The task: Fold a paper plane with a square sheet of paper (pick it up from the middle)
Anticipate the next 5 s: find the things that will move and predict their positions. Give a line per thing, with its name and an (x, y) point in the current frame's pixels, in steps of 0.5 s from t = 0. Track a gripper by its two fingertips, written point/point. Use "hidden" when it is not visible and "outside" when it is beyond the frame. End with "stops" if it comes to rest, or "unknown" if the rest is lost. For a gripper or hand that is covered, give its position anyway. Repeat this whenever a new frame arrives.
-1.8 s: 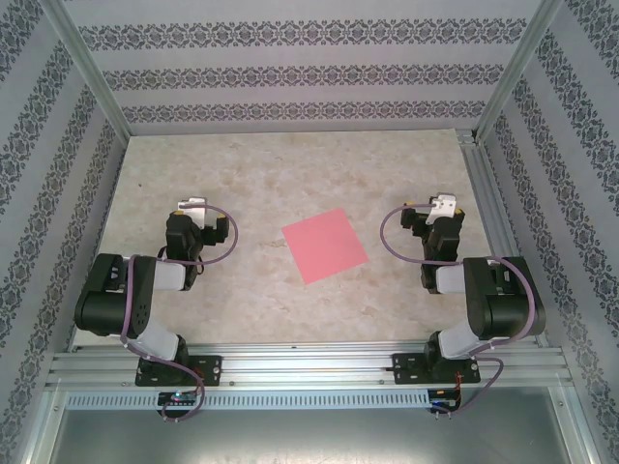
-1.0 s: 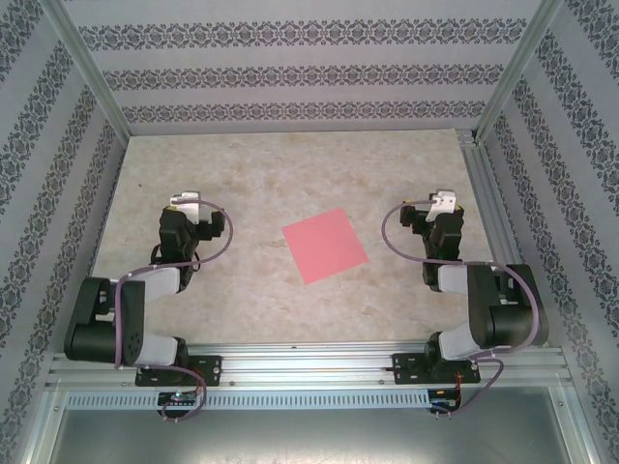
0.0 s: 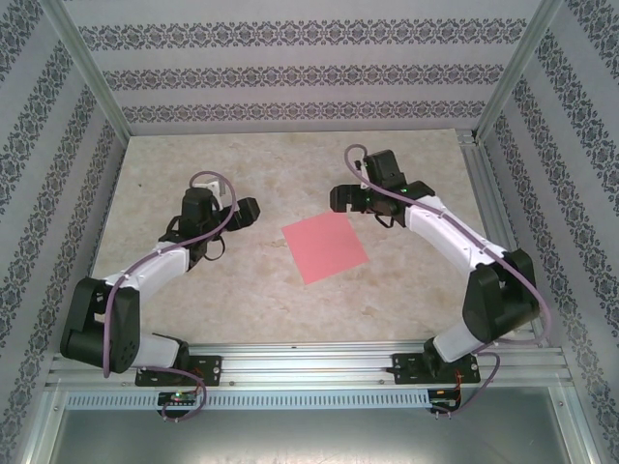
pink paper sheet: (324, 246) (324, 246) (324, 246) (324, 246) (324, 246) (325, 245) (325, 240) (323, 234) (316, 227) (338, 229) (346, 226)
robot's left gripper: (227, 213)/(254, 205) (238, 221)/(266, 213) (228, 229)/(257, 219) (227, 230)/(256, 221) (228, 232)/(257, 222) (228, 232)/(257, 223) (228, 233)/(257, 224) (228, 234)/(257, 225) (228, 230)/(256, 220) (242, 222)/(269, 213) (257, 219)/(283, 211)
robot's right gripper: (336, 200)/(367, 200) (310, 226)/(339, 218) (305, 232)/(332, 224) (306, 245)/(333, 236) (308, 250)/(334, 241) (311, 249)/(330, 242) (315, 248)/(329, 242) (314, 238)/(328, 233) (307, 221)/(321, 221) (337, 227)/(350, 231) (343, 224)/(354, 229)

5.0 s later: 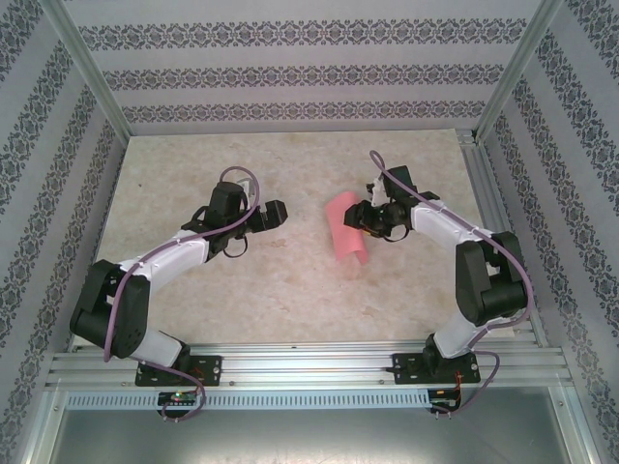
pink paper sheet: (346, 226) (318, 219) (335, 231) (344, 234) (349, 233) (350, 231) (342, 223) (339, 225) (336, 227) stops
robot's left gripper: (257, 219)/(283, 211) (260, 217)/(285, 209) (295, 224)/(315, 212) (323, 232)/(336, 223) (329, 224)/(339, 217) (318, 214)/(331, 207) (294, 196)/(310, 189) (297, 216)/(312, 207) (316, 227)/(325, 219) (327, 218)/(329, 216) (339, 213)/(340, 213)
robot's right gripper: (344, 224)/(355, 229) (318, 213)/(328, 219) (334, 227)/(343, 234) (344, 230)/(353, 238) (353, 237)/(361, 244) (353, 226)/(361, 232) (343, 218)/(351, 224) (331, 222)/(339, 229) (333, 225)/(341, 231) (339, 224)/(347, 232) (350, 226)/(364, 236)

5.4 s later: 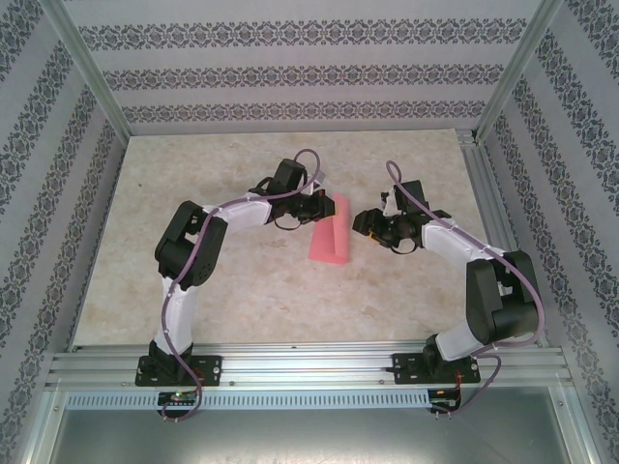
robot's left gripper: (336, 213)/(337, 213) (333, 214)/(334, 214) (327, 213)/(327, 213) (326, 215)/(326, 215) (322, 216)/(323, 216) stops
robot's right gripper: (353, 228)/(366, 235) (351, 227)/(363, 235) (346, 230)/(356, 236) (336, 226)/(341, 230) (331, 230)/(336, 233) (331, 229)/(336, 233) (331, 231)/(337, 235) (331, 231)/(336, 235) (331, 232)/(337, 236) (332, 235)/(338, 239) (331, 230)/(337, 234)

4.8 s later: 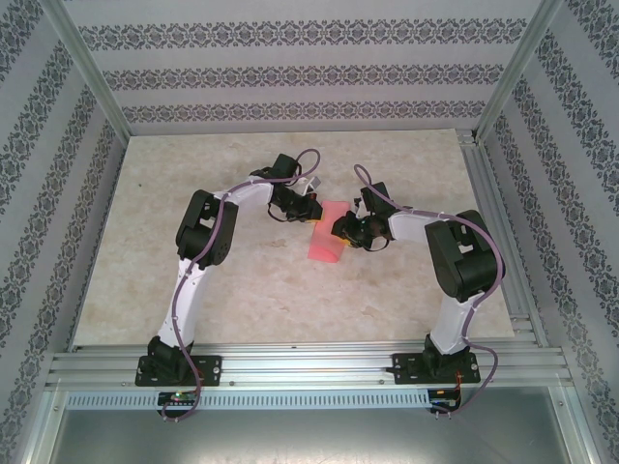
robot's right gripper: (332, 234)/(338, 239) (328, 227)/(334, 232) (329, 240)/(335, 244) (330, 239)/(336, 243) (328, 251)/(334, 255) (327, 246)/(333, 250) (326, 255)/(332, 259) (331, 230)/(337, 234) (333, 238)/(339, 241) (334, 217)/(339, 221) (335, 224)/(340, 228)

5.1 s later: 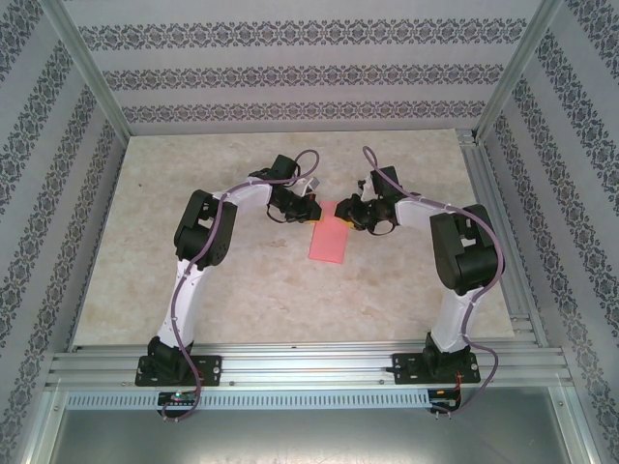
robot's right gripper: (334, 217)/(340, 221) (335, 215)/(340, 219) (336, 206)/(342, 211) (337, 206)/(342, 210) (338, 196)/(344, 200) (338, 205)/(343, 209) (341, 201)/(346, 205) (334, 221)/(339, 225) (332, 227)/(338, 231) (329, 241)/(335, 245) (327, 246)/(333, 250)

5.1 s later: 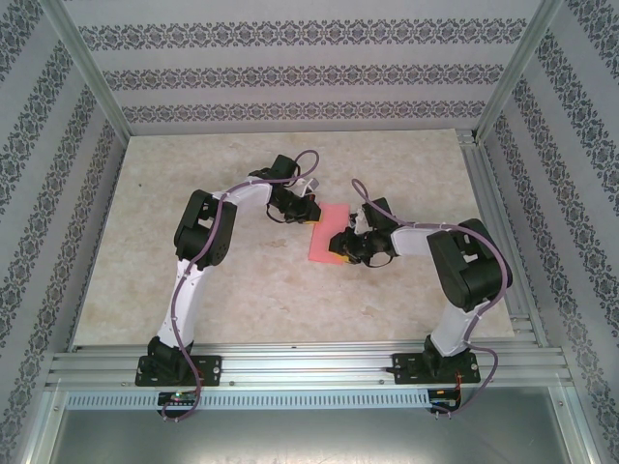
pink paper sheet: (330, 233) (330, 233) (329, 233) (328, 234) (328, 235) (327, 237) (323, 237) (315, 236) (308, 234) (305, 237) (309, 244)
robot's left gripper: (319, 222)/(320, 221) (319, 222)/(320, 221) (319, 222)/(320, 222) (310, 228)/(319, 223) (295, 219)/(311, 213) (277, 220)/(293, 214) (277, 219)/(292, 214) (276, 217)/(292, 211) (272, 208)/(288, 202) stops
robot's right gripper: (328, 251)/(333, 255) (329, 252)/(335, 256) (333, 253)/(341, 258) (353, 219)/(362, 224) (340, 219)/(351, 225) (335, 219)/(348, 225) (322, 214)/(335, 219) (325, 220)/(328, 221) (320, 212)/(321, 213) (303, 216)/(305, 217) (320, 226)/(328, 231)

